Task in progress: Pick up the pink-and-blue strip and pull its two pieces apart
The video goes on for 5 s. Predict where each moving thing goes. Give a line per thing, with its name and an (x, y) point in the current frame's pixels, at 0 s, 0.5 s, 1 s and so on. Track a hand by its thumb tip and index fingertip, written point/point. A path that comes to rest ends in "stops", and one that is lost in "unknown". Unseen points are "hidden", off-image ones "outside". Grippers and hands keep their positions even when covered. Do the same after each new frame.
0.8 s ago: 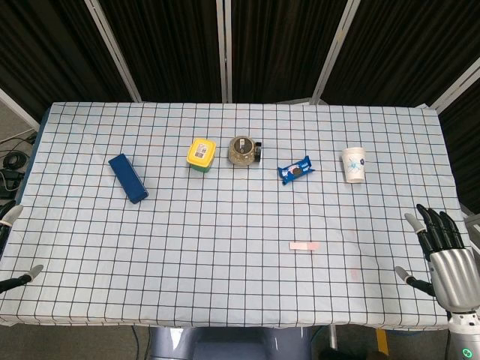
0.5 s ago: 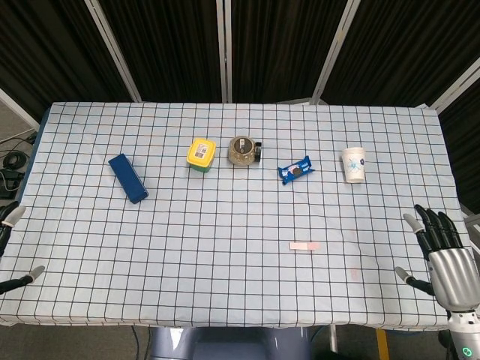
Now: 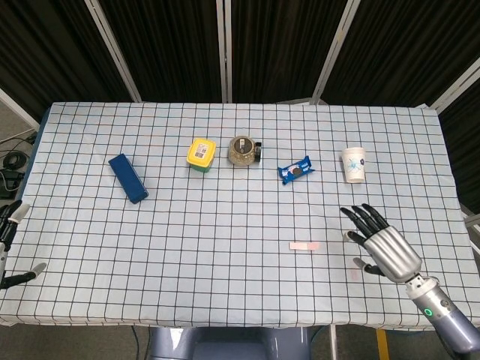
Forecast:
blue paper strip: (302, 246) (302, 246) (302, 246) (302, 246) (302, 246) (302, 246) (285, 239) (258, 226) (239, 218) (233, 221) (231, 225)
pink paper strip: (311, 246) (311, 246) (311, 246) (311, 246) (311, 246) (311, 247) (293, 240) (265, 226) (246, 218) (239, 219) (237, 221)
left robot hand: (46, 264)/(29, 205) (47, 260)/(33, 202) (49, 260)/(35, 202) (50, 262)/(37, 205) (50, 263)/(37, 205) (52, 263)/(39, 205) (73, 256)/(65, 198) (123, 244)/(124, 199) (175, 235)/(180, 207) (206, 234)/(207, 213) (224, 234)/(224, 219)
right robot hand: (354, 259)/(344, 241) (322, 247)/(313, 248) (316, 250)/(309, 246) (317, 250)/(311, 246) (317, 250)/(311, 246) (313, 248)/(309, 244) (295, 237)/(291, 234) (268, 220)/(265, 220) (248, 211)/(246, 211) (241, 213)/(240, 212) (238, 215)/(237, 214)

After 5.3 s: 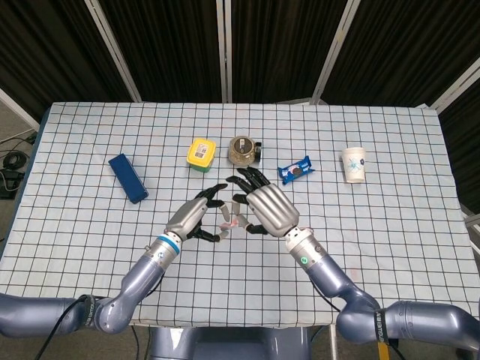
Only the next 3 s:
blue paper strip: (230, 226) (227, 227) (220, 224) (187, 219) (177, 222) (185, 223) (185, 223)
pink paper strip: (236, 223) (235, 224) (241, 215) (287, 209) (289, 220) (284, 220) (284, 220)
left robot hand: (228, 232)/(228, 221) (227, 230)/(224, 226) (218, 227)/(215, 223) (186, 221)/(184, 218) (167, 225)/(165, 202) (128, 227)/(118, 174) (78, 229)/(59, 172)
right robot hand: (238, 216)/(236, 214) (237, 217)/(235, 214) (249, 213)/(247, 211) (289, 203)/(289, 200) (300, 225)/(295, 203) (334, 241)/(329, 189) (372, 246)/(376, 192)

